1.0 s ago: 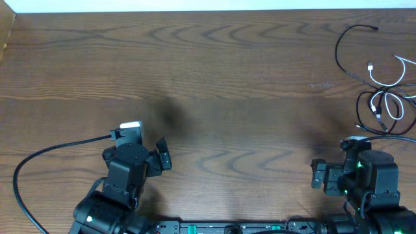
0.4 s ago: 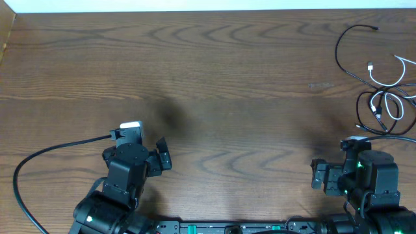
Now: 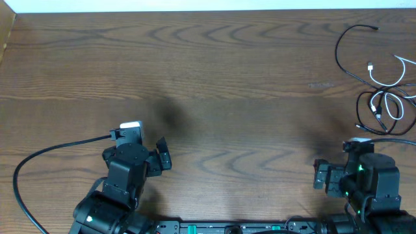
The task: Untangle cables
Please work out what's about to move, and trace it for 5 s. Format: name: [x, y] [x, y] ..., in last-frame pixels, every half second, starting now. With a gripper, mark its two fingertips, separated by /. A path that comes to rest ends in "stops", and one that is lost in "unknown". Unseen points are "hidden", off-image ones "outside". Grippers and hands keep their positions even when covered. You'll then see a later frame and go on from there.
robot's right gripper: [316, 162]/[354, 165] [313, 144]/[349, 145] [308, 128]/[344, 126] [303, 133]/[338, 129] stops

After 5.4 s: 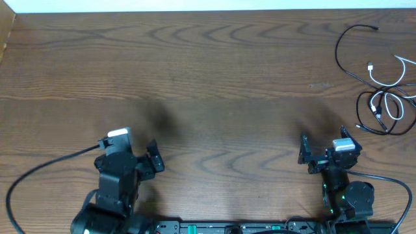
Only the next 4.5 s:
robot's left gripper: [119, 149]/[154, 142] [122, 136]/[153, 131] [122, 127]/[155, 127] [124, 132]/[157, 132] stops

